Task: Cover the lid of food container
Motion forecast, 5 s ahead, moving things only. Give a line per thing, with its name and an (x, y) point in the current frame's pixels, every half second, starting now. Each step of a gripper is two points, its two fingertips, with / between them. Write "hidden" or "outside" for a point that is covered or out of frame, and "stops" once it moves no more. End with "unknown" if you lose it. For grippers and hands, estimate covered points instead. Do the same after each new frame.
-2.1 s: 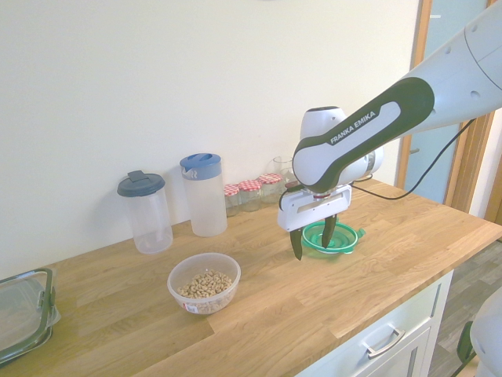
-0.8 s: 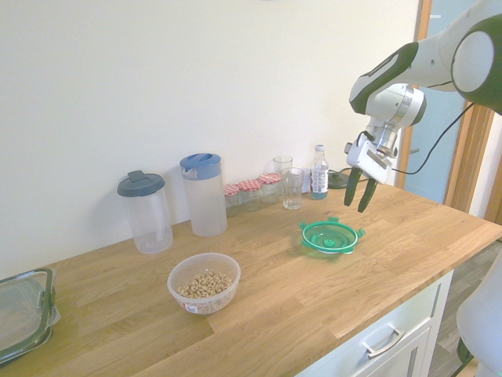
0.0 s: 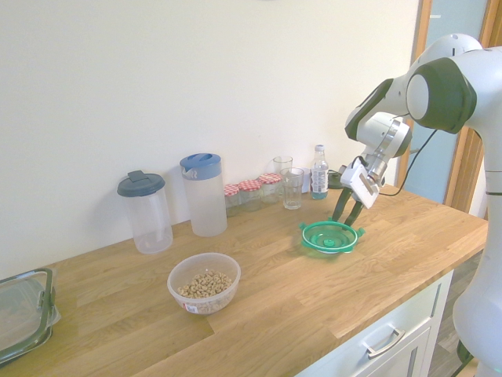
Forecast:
green container lid: (330, 237) (330, 237) (330, 237) (328, 238) (326, 238) (327, 237) (328, 198) (310, 176) (282, 177) (265, 186) (244, 199)
robot gripper: (333, 222)/(345, 229) (336, 226)/(350, 234) (336, 227)/(350, 235) (336, 232)/(345, 236) (336, 237)/(340, 237) (335, 236)/(339, 236) (337, 193)/(341, 193) (319, 167)/(323, 164) (288, 165)/(292, 161) (267, 174)/(271, 167) (239, 190)/(241, 181)

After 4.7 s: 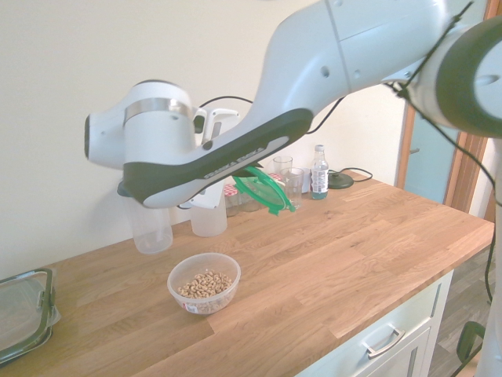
green container lid: (261, 188) (235, 205) (214, 225) (210, 245) (210, 253) (208, 258) (206, 260) (203, 266) (202, 270) (203, 276) (199, 281)
robot gripper: (260, 176)/(263, 167) (228, 197)/(231, 188) (203, 220)/(205, 212) (200, 241)/(200, 232) (199, 250)/(198, 242) (196, 256)/(196, 247) (194, 258)/(193, 250) (190, 265)/(189, 256) (190, 278)/(186, 253) (188, 300)/(181, 250) (180, 307)/(180, 250)

